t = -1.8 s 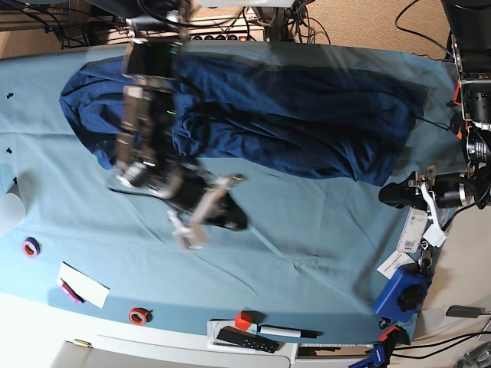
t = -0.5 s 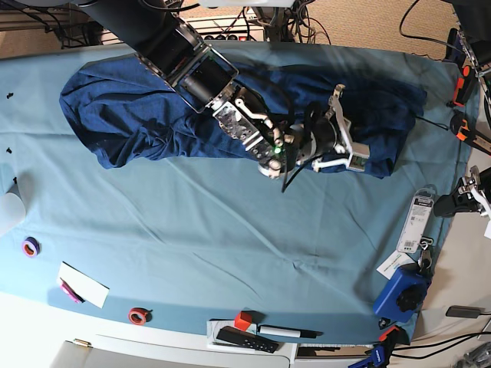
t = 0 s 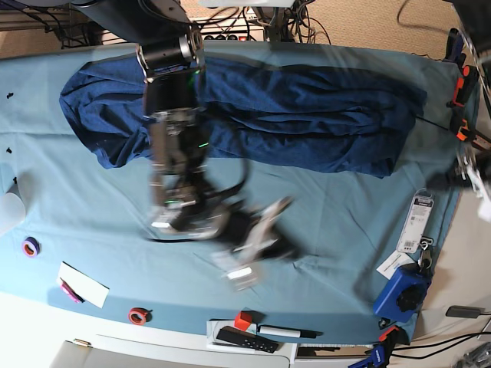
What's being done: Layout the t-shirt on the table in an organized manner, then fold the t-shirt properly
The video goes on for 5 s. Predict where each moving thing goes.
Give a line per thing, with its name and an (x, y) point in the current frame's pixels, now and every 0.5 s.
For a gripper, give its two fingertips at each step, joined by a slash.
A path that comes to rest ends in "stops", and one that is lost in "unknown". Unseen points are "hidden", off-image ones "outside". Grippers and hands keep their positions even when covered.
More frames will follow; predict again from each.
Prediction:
dark blue t-shirt: (240, 113) (240, 113) (239, 113) (238, 113) (232, 113) (216, 113) (196, 111) (178, 108) stops
black zip tie: (417, 117) (417, 117) (417, 117) hidden hidden hidden hidden (403, 131) stops
robot's left gripper: (434, 191)/(430, 191) (431, 151)/(420, 151) (399, 141)/(388, 138) (383, 140)/(376, 138) (382, 146)/(381, 146) (331, 159)/(330, 157) (264, 129)/(263, 128) (200, 110)/(200, 108) (198, 125)/(192, 109) (195, 131)/(194, 127) (256, 145)/(256, 145)
robot's right gripper: (295, 248)/(295, 249) (144, 225)/(144, 225) (81, 195)/(81, 194) (63, 189)/(63, 189) (64, 185)/(64, 185) (60, 175)/(59, 175) stops

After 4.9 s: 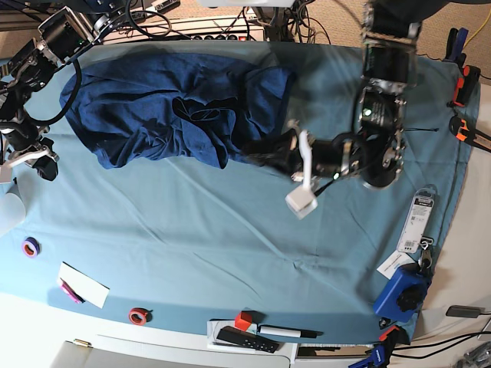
robot's left gripper: (253, 153)/(252, 153) (267, 153)/(267, 153) (275, 162)/(275, 161) (258, 153)/(257, 152) (212, 123)/(212, 122) (184, 86)/(184, 86) (228, 176)/(227, 175) (249, 137)/(248, 137) (214, 87)/(214, 86) (217, 111)/(217, 110) (225, 97)/(225, 96)

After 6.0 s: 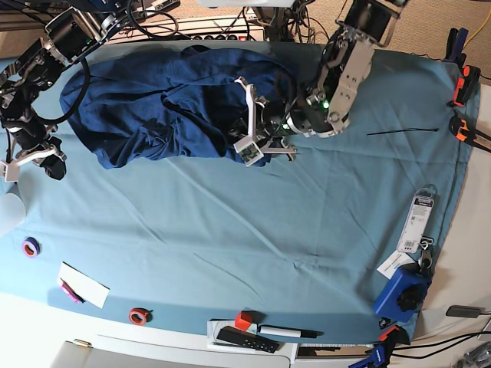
robot's left gripper: (228, 137)/(227, 136) (174, 134)/(174, 133) (160, 159)/(159, 158) (229, 154)/(228, 153) (186, 163)/(185, 162) (152, 154)/(152, 154) (202, 202)/(185, 179) (215, 206)/(197, 182) (215, 206)/(196, 182) (215, 205)/(196, 182) (215, 209)/(197, 186)
robot's right gripper: (67, 173)/(67, 173) (67, 173)/(67, 173) (67, 173)/(67, 173) (68, 174)/(68, 174) (68, 174)/(68, 174) (70, 174)/(69, 174) (52, 170)/(41, 165) (97, 147)/(92, 140) (97, 147)/(93, 141) (72, 162)/(68, 157) (105, 131)/(98, 128)

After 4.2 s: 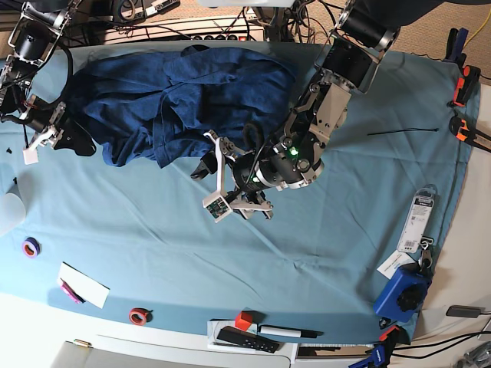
dark blue t-shirt: (179, 104) (178, 104) (180, 104) (181, 104) (183, 103) (191, 103) (205, 103) (219, 102) (226, 101) (232, 102) (233, 102)
robot's left gripper: (215, 206)/(196, 182) (215, 205)/(196, 182) (215, 209)/(197, 186) (218, 209)/(199, 185) (225, 208)/(207, 185) (292, 199)/(280, 183) (326, 162)/(325, 162) (332, 163)/(332, 163) (332, 163)/(332, 163) (327, 163)/(326, 163) (327, 163)/(326, 163)
robot's right gripper: (96, 147)/(92, 141) (77, 156)/(73, 151) (105, 131)/(98, 128) (109, 128)/(101, 128) (120, 126)/(111, 127) (126, 118)/(125, 119) (149, 117)/(148, 117) (208, 112)/(207, 113) (238, 115)/(237, 116) (261, 132)/(260, 133) (279, 129)/(261, 146)

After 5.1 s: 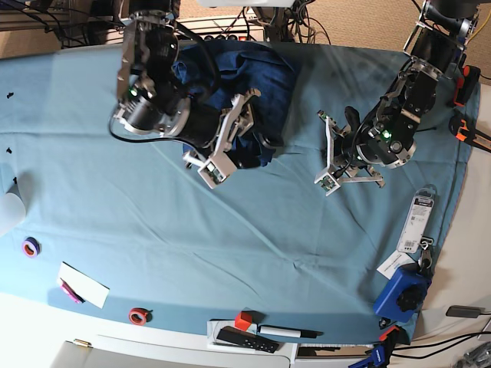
robot's left gripper: (327, 163)/(326, 163) (326, 163)/(326, 163) (315, 162)/(315, 162) stops
robot's right gripper: (277, 135)/(257, 155) (191, 89)/(167, 100) (184, 96)/(164, 99) (211, 100)/(191, 104) (246, 92)/(239, 95) (285, 74)/(283, 76) (298, 70)/(286, 84) (288, 124)/(288, 125) (240, 159)/(239, 160) (228, 151)/(227, 151) (254, 142)/(253, 142)

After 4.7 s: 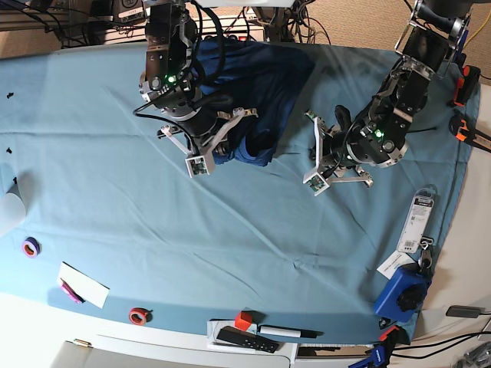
dark blue t-shirt: (240, 99) (240, 99) (240, 100) (239, 100) (239, 100) (242, 98) (245, 98) (219, 99) (159, 96) (123, 94) (123, 94)
robot's left gripper: (313, 164)/(313, 163) (313, 164)/(313, 164) (315, 165)/(314, 165) (322, 173)/(308, 158) (322, 174)/(308, 159) (322, 175)/(308, 159) (322, 175)/(308, 159) (322, 175)/(308, 159) (322, 175)/(308, 159) (262, 136)/(250, 121) (207, 124)/(191, 113)
robot's right gripper: (234, 143)/(233, 143) (265, 142)/(265, 142) (267, 186)/(246, 195) (196, 175)/(177, 177) (193, 149)/(179, 147) (216, 146)/(204, 146) (227, 145)/(220, 146) (178, 160)/(176, 160) (100, 128)/(98, 126) (70, 103)/(69, 101) (71, 103)/(70, 102)

